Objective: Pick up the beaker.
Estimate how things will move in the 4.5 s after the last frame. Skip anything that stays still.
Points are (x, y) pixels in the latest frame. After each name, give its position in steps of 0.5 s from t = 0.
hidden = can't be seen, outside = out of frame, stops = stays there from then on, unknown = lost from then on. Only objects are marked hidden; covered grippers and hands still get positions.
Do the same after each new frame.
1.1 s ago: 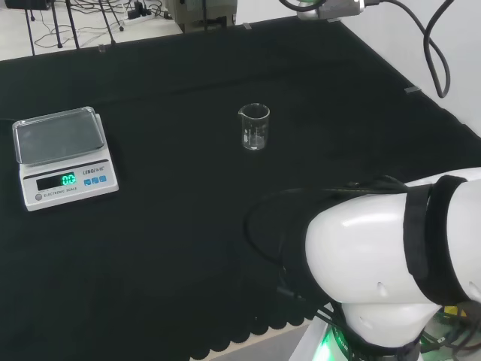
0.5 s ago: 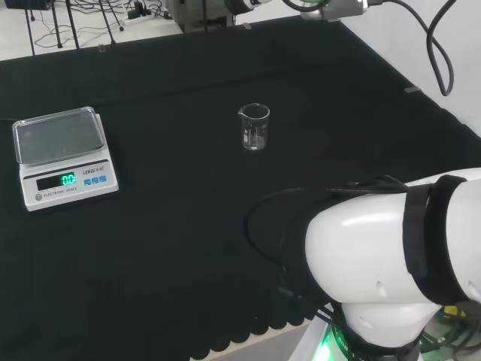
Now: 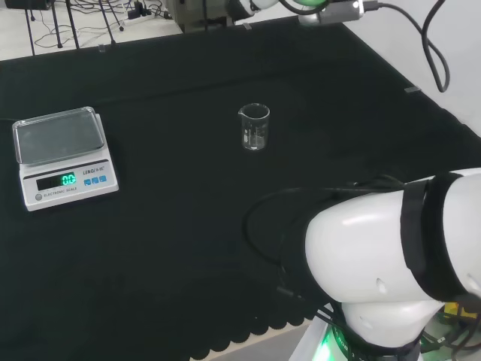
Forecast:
robot's hand: outside (254, 8) (248, 35) (243, 74) (245, 90) (250, 103) (245, 108) (249, 118) (253, 127) (251, 125)

